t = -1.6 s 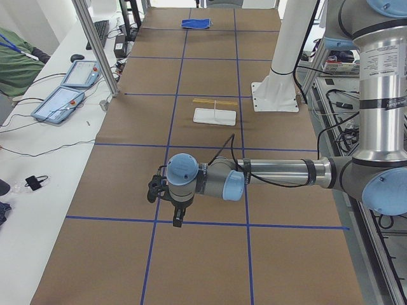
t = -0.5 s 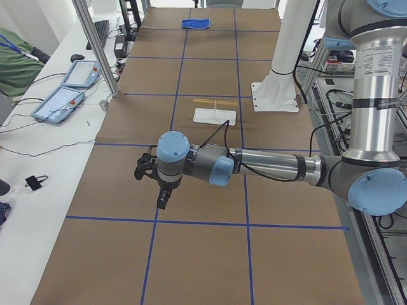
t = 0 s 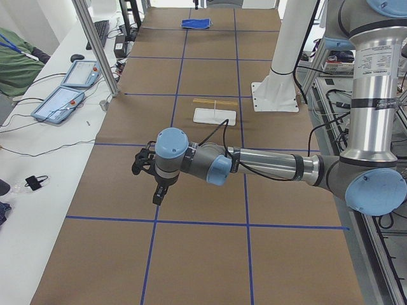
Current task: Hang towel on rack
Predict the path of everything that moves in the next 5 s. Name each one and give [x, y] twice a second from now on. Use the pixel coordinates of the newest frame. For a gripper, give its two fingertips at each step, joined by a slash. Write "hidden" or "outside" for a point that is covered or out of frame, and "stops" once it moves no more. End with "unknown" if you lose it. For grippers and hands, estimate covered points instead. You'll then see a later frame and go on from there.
blue towel: [196, 24] [196, 24] [196, 24] [196, 24] [196, 24] [196, 24] [196, 24] [192, 22] [186, 21] [176, 17] [173, 23]
robot's left gripper: [159, 199]/[168, 179] [158, 199]/[168, 178] [158, 198]/[168, 178] [158, 199]/[168, 178] [158, 199]/[168, 178] [158, 199]/[168, 178] [158, 199]/[168, 178] [158, 199]/[168, 178] [158, 197]/[168, 177] [149, 182]/[161, 164] [138, 144]/[148, 126]
robot's right gripper: [196, 13]/[194, 7] [193, 19]/[192, 15] [196, 20]/[195, 16] [194, 20]/[193, 16] [194, 20]/[194, 18] [194, 22]/[194, 19] [194, 23]/[194, 20] [193, 22]/[193, 22] [185, 15]/[185, 15] [176, 8]/[176, 8] [173, 13]/[173, 13]

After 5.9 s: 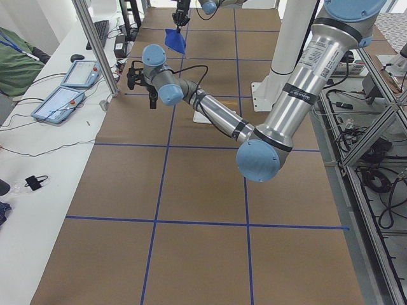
blue towel: [176, 41] [180, 48] [184, 55] hidden hidden hidden [184, 59] [193, 63] [205, 68] [211, 80] [212, 90]
robot's left gripper: [162, 95]/[157, 79] [167, 81]/[155, 69] [175, 72]/[161, 63] [188, 69]/[175, 60] [189, 65]/[182, 59] [186, 62]/[185, 62] [185, 63]/[184, 63] [197, 68]/[196, 67] [207, 72]/[206, 72] [210, 85]/[210, 85] [213, 97]/[212, 95]
robot's right gripper: [180, 39]/[179, 39] [182, 46]/[182, 46] [182, 48]/[182, 48] [182, 49]/[182, 49] [182, 49]/[182, 49] [184, 49]/[183, 49] [188, 45]/[185, 45] [184, 43]/[183, 40] [180, 43]/[178, 35] [175, 36]/[170, 29] [173, 30]/[169, 23]

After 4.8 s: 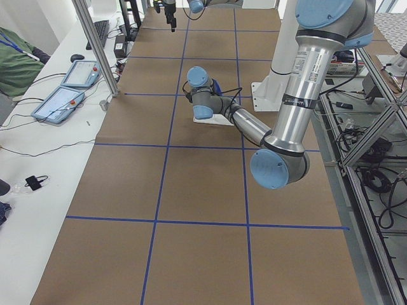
blue towel: [213, 88] [210, 91] [207, 94] [204, 97] stops
robot's left gripper: [213, 94]/[212, 93] [213, 101]/[209, 97] [214, 106]/[203, 96] [202, 108]/[190, 97] [189, 112]/[177, 99] [174, 122]/[167, 106] [163, 150]/[163, 131] [156, 191]/[163, 172] [172, 221]/[178, 199] [175, 217]/[180, 195] [172, 210]/[179, 188]
robot's right gripper: [173, 32]/[169, 25] [173, 29]/[169, 22] [173, 29]/[169, 22] [173, 28]/[169, 20] [173, 23]/[170, 16] [178, 13]/[176, 6] [192, 9]/[191, 2] [199, 10]/[199, 4] stops

